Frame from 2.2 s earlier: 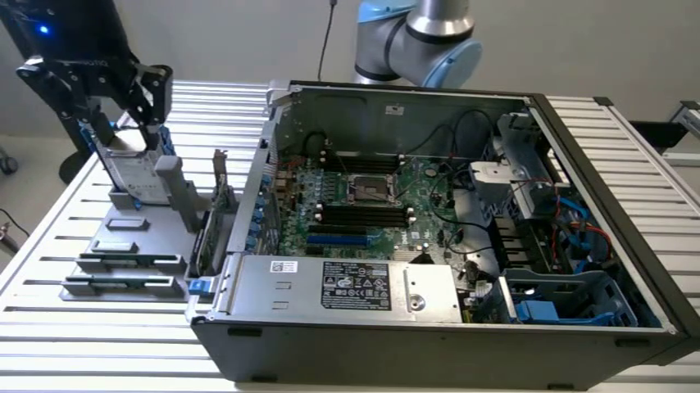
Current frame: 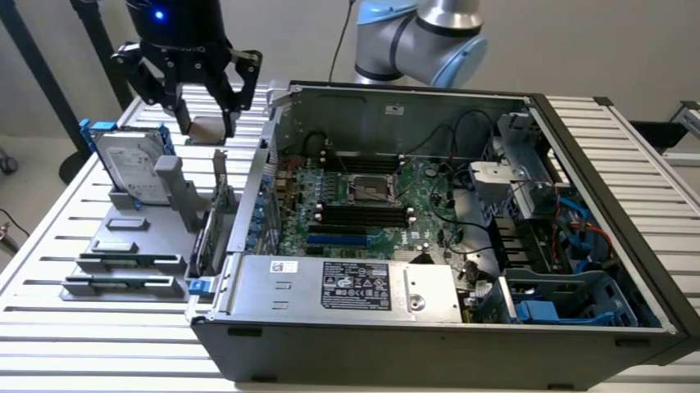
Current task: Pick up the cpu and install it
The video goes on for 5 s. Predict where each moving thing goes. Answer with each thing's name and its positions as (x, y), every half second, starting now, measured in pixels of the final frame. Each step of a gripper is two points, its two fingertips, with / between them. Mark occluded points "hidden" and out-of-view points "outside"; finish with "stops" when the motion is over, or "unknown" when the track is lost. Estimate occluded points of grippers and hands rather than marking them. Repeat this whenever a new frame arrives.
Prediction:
square silver CPU chip: (207, 131) (225, 131) (244, 130) (263, 130) (282, 130) (292, 125) (300, 119) (316, 119) (333, 121) (350, 123) (355, 126)
gripper: (233, 135)/(194, 133) (251, 134)/(213, 132) (270, 134)/(232, 132) (289, 134)/(252, 132) (305, 134)/(267, 132) (315, 131)/(279, 130) (320, 124)/(285, 123) (335, 121)/(301, 119) (352, 124)/(319, 122) (368, 128)/(335, 126) (373, 131)/(342, 130)

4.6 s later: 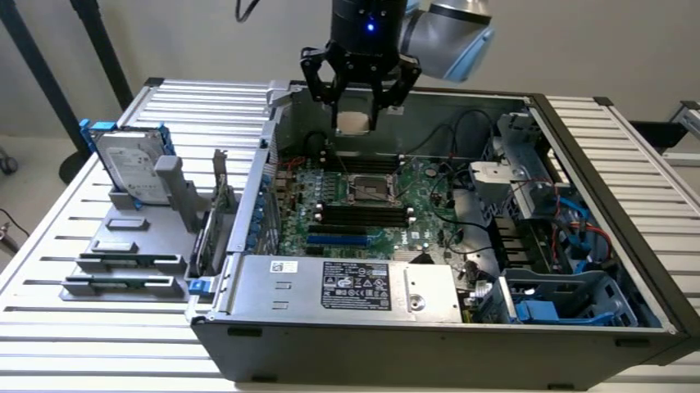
square silver CPU chip: (353, 123) (356, 127) (358, 131) (361, 134) (364, 135) (370, 138) (374, 141) (374, 144) stops
gripper: (370, 128)/(338, 127) (374, 132)/(342, 131) (375, 136)/(344, 134) (376, 138)/(346, 137) (379, 140)/(350, 139) (387, 142)/(358, 141) (389, 145)/(360, 144) (388, 148)/(360, 147) stops

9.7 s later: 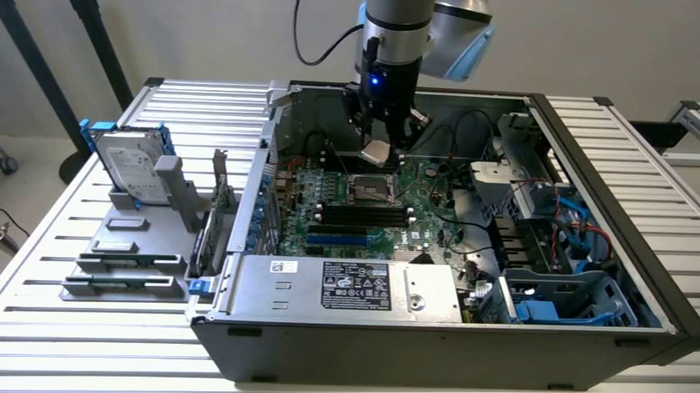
square silver CPU chip: (376, 153) (376, 154) (377, 155) (378, 156) (378, 157) (378, 158) (378, 160) (378, 162) (378, 164) stops
gripper: (390, 161)/(367, 150) (390, 163)/(368, 150) (390, 164)/(370, 150) (390, 166)/(372, 151) (390, 168)/(373, 152) (390, 169)/(375, 153) (389, 172)/(376, 154) (388, 174)/(377, 156) (386, 177)/(377, 158) (385, 179)/(376, 161) (384, 182)/(377, 164)

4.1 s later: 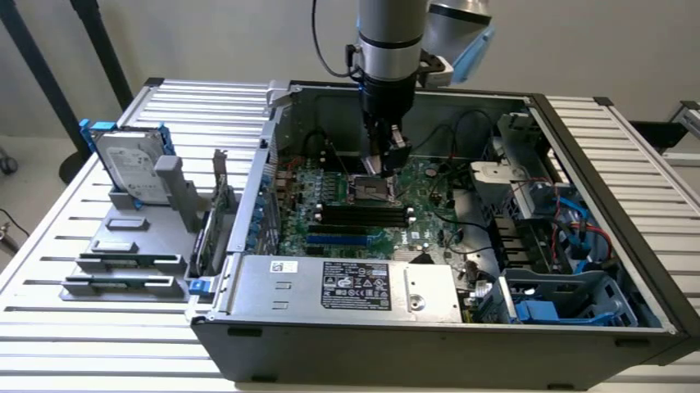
square silver CPU chip: (378, 165) (378, 167) (378, 169) (377, 171) (376, 174) (374, 176) (371, 178) stops
gripper: (386, 177)/(377, 159) (385, 180)/(377, 162) (384, 183)/(377, 164) (383, 186)/(378, 167) (381, 188)/(378, 170) (377, 190)/(374, 171) (374, 191)/(371, 172) stops

